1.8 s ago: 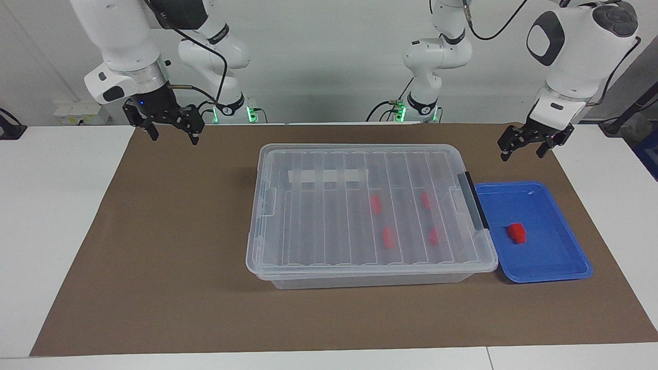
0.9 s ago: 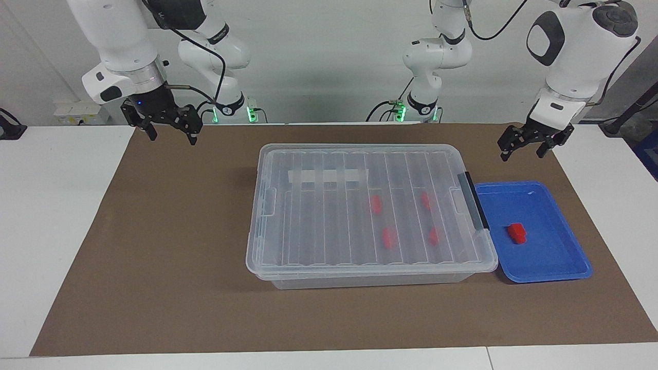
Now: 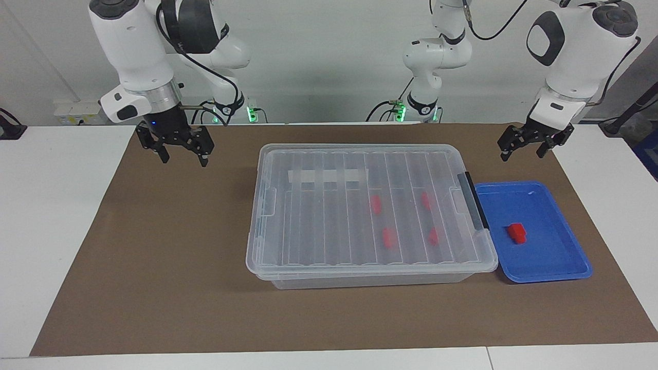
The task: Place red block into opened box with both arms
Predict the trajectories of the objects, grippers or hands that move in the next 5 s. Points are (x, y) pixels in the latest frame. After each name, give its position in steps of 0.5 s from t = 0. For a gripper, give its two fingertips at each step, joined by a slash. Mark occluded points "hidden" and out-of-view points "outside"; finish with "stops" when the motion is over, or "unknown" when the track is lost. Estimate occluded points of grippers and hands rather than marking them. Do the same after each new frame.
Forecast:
clear plastic lid: (365, 207) (365, 207) (365, 207) (365, 207) (365, 207) (348, 207) (319, 207) (291, 208) (285, 208) stops
robot's left gripper: (507, 158)/(540, 155) (507, 158)/(540, 155) (506, 157)/(538, 154) (505, 156)/(538, 153) (504, 165)/(535, 158) (491, 174)/(520, 166) (500, 198)/(529, 191) (513, 223)/(540, 218) (500, 242)/(526, 239) (508, 239)/(535, 237) (511, 239)/(527, 238)
robot's right gripper: (167, 160)/(203, 164) (199, 180)/(234, 182) (232, 194)/(265, 196) (235, 193)/(265, 195) (236, 187)/(263, 189) (218, 191)/(248, 191) (186, 191)/(219, 186) (165, 193)/(198, 183) (158, 194)/(191, 183) (162, 180)/(197, 174) (185, 160)/(220, 161)

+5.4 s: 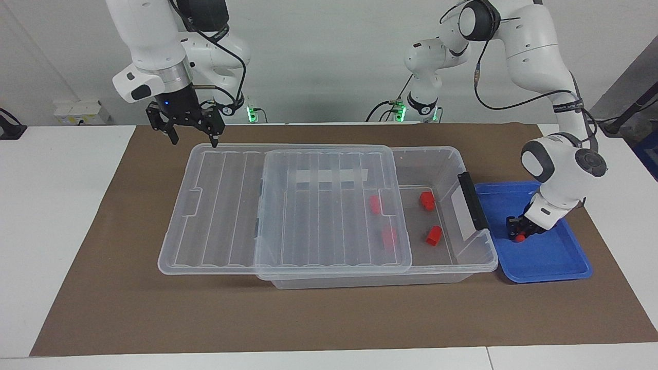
red block: (518, 233) (512, 216) (462, 210) (428, 210) (418, 212) (414, 213) (412, 214) stops
robot's left gripper: (513, 237)/(523, 237) (508, 219)/(518, 218) (460, 214)/(469, 210) (409, 223)/(419, 219) (412, 219)/(421, 215) (407, 221)/(416, 217) (406, 220)/(415, 217) (406, 221)/(414, 218) (405, 223)/(414, 219) (401, 220)/(426, 211) (414, 197)/(442, 188)
robot's right gripper: (177, 141)/(214, 144) (170, 126)/(208, 130) (170, 128)/(208, 132) (169, 128)/(206, 132) (169, 131)/(206, 135) (170, 137)/(206, 142) (165, 139)/(201, 143) (151, 149)/(186, 153) (141, 169)/(168, 173) (144, 186)/(155, 188) (151, 197)/(151, 197)

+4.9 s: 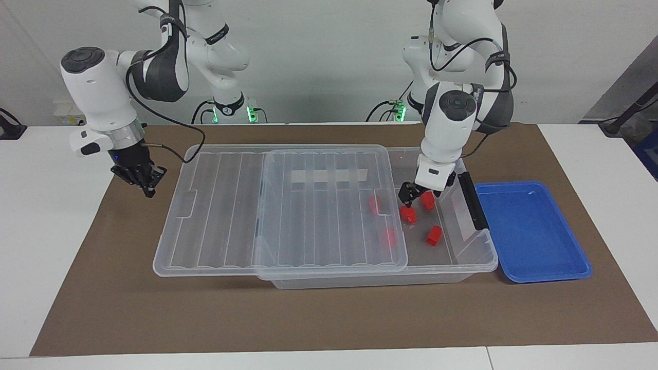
clear plastic lid: (281, 208) (281, 208) (281, 208) (299, 208) (329, 207) (352, 207) (362, 207) stops
robot's left gripper: (410, 206)/(436, 196) (468, 177)/(501, 172) (511, 171)/(545, 170) (519, 160)/(554, 159) (516, 165)/(549, 164) (510, 166)/(545, 166) (522, 155)/(558, 154) stops
robot's right gripper: (151, 195)/(151, 195) (153, 198)/(154, 198) (166, 199)/(166, 199) (188, 198)/(188, 198) (219, 194)/(219, 194) (241, 188)/(242, 188) (250, 186)/(250, 186) (253, 185)/(254, 185) (229, 182)/(230, 182) (177, 161)/(202, 161) (171, 139)/(208, 141)

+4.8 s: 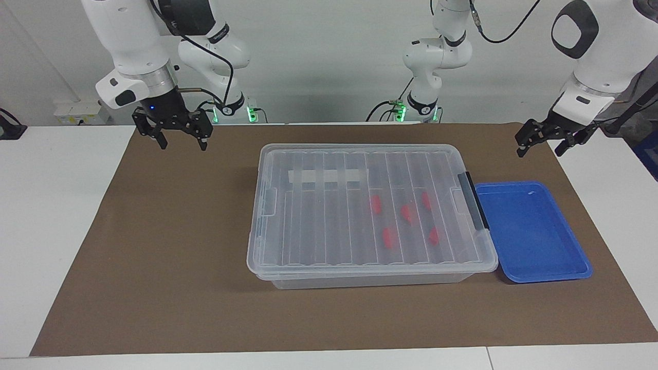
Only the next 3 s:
robot's right gripper: (166, 147)/(203, 148) (177, 136)/(213, 139) (177, 136)/(213, 139) (176, 136)/(212, 140) (175, 136)/(211, 140) (174, 137)/(210, 141) (167, 136)/(204, 141)

